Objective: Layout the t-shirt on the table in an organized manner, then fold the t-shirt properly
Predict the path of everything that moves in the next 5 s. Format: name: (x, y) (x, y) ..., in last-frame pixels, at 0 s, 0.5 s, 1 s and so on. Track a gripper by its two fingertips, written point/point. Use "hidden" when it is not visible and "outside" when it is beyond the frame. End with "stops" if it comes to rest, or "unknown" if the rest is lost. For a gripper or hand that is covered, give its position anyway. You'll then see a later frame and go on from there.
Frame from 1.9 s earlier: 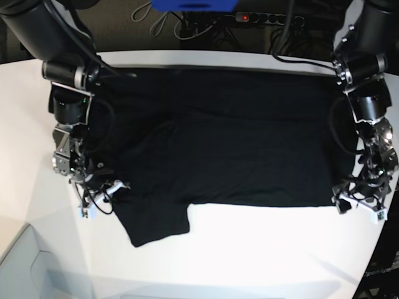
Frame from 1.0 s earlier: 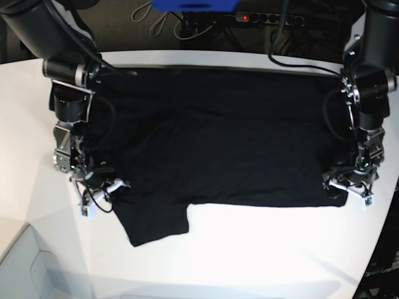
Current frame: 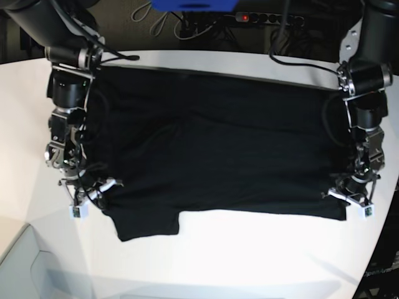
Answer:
black t-shirt: (214, 148) (215, 144) (215, 138) (216, 130) (216, 120) (218, 112) (216, 107) (213, 103) stops
robot's left gripper: (342, 207)/(342, 208) (341, 213)/(340, 214) (353, 198)/(352, 199) (357, 184)/(356, 185) (354, 162)/(353, 162) (365, 157)/(364, 157) (364, 140)/(363, 140) (354, 131)/(353, 131) (350, 126)/(349, 126) (354, 121)/(343, 123) (354, 121)/(343, 122)
robot's right gripper: (107, 205)/(105, 205) (103, 204)/(101, 204) (93, 196)/(91, 196) (95, 166)/(93, 166) (102, 140)/(100, 141) (93, 134)/(91, 134) (94, 125)/(91, 125) (96, 111)/(94, 112) (99, 102)/(97, 102) (95, 102)/(84, 103) (74, 122)/(55, 121)

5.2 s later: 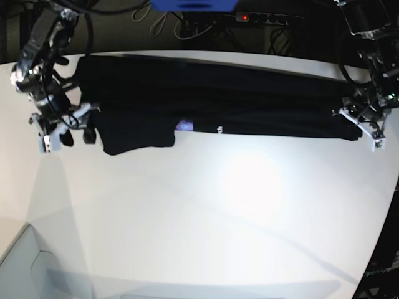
black t-shirt: (212, 102) (212, 102) (212, 102) (207, 101) (204, 98) (203, 97) (202, 97) (201, 97) (209, 103) (220, 112) (204, 112)
robot's left gripper: (355, 121)/(343, 122) (355, 121)/(343, 122) (354, 121)/(342, 122) (354, 121)/(342, 122) (354, 121)/(343, 122) (361, 118)/(332, 118) (374, 117)/(344, 119) (360, 117)/(332, 119) (344, 123)/(341, 123) (348, 151)/(345, 151) (313, 139)/(310, 139)
robot's right gripper: (93, 141)/(74, 143) (119, 150)/(102, 152) (110, 152)/(109, 152) (100, 134)/(99, 135) (81, 116)/(80, 116) (84, 109)/(81, 109) (91, 108)/(75, 107) (91, 108)/(75, 107) (98, 109)/(83, 107) (114, 123)/(100, 123) (116, 129)/(103, 128)

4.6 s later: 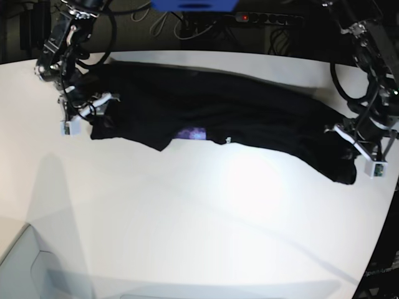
black t-shirt: (222, 114) (199, 111) (190, 109) (189, 109) (189, 109) (189, 109) (189, 109) (189, 109) (189, 110) (190, 112) (188, 115)
robot's left gripper: (345, 156)/(342, 156) (288, 141)/(285, 140) (222, 129)/(218, 127) (220, 129)/(216, 127) (197, 120)/(187, 114) (275, 142)/(262, 138) (302, 134)/(302, 134) (304, 131)/(303, 131) (304, 131)/(304, 131) (304, 130)/(304, 130) (326, 131)/(326, 131)
robot's right gripper: (115, 124)/(102, 124) (117, 129)/(103, 129) (117, 130)/(103, 129) (117, 130)/(103, 129) (117, 130)/(103, 129) (116, 130)/(103, 130) (109, 132)/(94, 133) (114, 126)/(94, 126) (120, 112)/(100, 112) (122, 113)/(110, 113) (115, 118)/(112, 118)

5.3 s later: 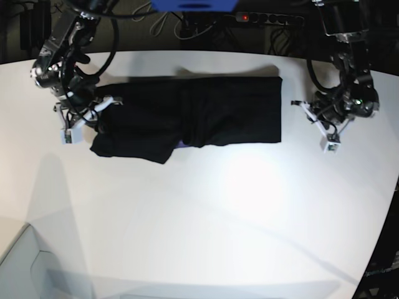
black t-shirt: (187, 116) (186, 118) (211, 116) (237, 116) (241, 117) (245, 117) (245, 114) stops
robot's left gripper: (308, 118)/(308, 118) (290, 120)/(290, 120) (288, 120)/(288, 120) (288, 120)/(287, 120) (291, 119)/(291, 119) (294, 118)/(294, 118) (309, 117)/(309, 117) (351, 114)/(351, 114) (367, 110)/(367, 110) (340, 108)/(319, 110) (292, 98)/(270, 104)
robot's right gripper: (110, 130)/(106, 130) (113, 138)/(109, 138) (163, 134)/(159, 136) (236, 128)/(233, 131) (241, 127)/(238, 131) (262, 113)/(259, 117) (275, 103)/(271, 110) (280, 96)/(268, 117) (263, 118)/(247, 138) (205, 142)/(183, 156) (198, 136)/(176, 151)

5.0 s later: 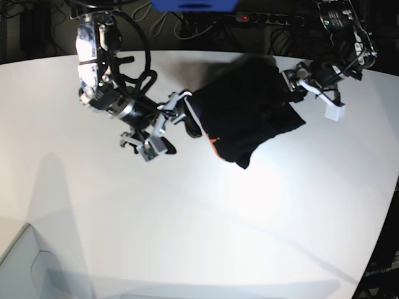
black t-shirt: (246, 112) (245, 112) (231, 112) (231, 112) (241, 113) (241, 113) (241, 113) (240, 114) (235, 117) (215, 132) (183, 131)
robot's left gripper: (292, 98)/(270, 104) (289, 110)/(268, 117) (258, 112)/(255, 113) (260, 115)/(256, 116) (268, 115)/(265, 116) (270, 114)/(266, 114) (270, 114)/(266, 115) (271, 114)/(267, 115) (276, 119)/(272, 119) (245, 160)/(241, 157) (176, 164)/(176, 159)
robot's right gripper: (198, 136)/(176, 151) (190, 135)/(168, 149) (190, 135)/(169, 149) (200, 155)/(199, 156) (229, 135)/(228, 136) (228, 131)/(227, 132) (227, 135)/(226, 135) (226, 148)/(225, 148) (195, 157)/(194, 157) (108, 167)/(107, 167) (75, 139)/(74, 139)

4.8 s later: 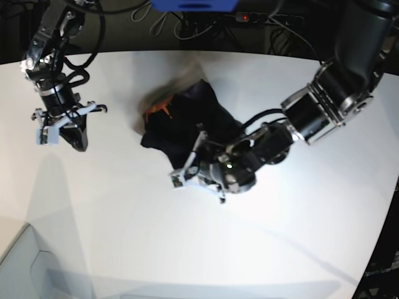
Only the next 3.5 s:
black t-shirt: (190, 128) (172, 136) (173, 140) stops
robot's left gripper: (199, 164)/(197, 158) (164, 160)/(165, 155) (163, 182)/(167, 159) (187, 256)/(183, 229) (355, 162)/(355, 162) (373, 52)/(372, 52) (303, 6)/(303, 6) (279, 11)/(279, 11)
robot's right gripper: (85, 150)/(84, 150) (72, 131)/(71, 131) (73, 131)/(72, 131) (74, 126)/(74, 126) (52, 90)/(51, 89) (74, 36)/(73, 35) (125, 13)/(125, 12) outside

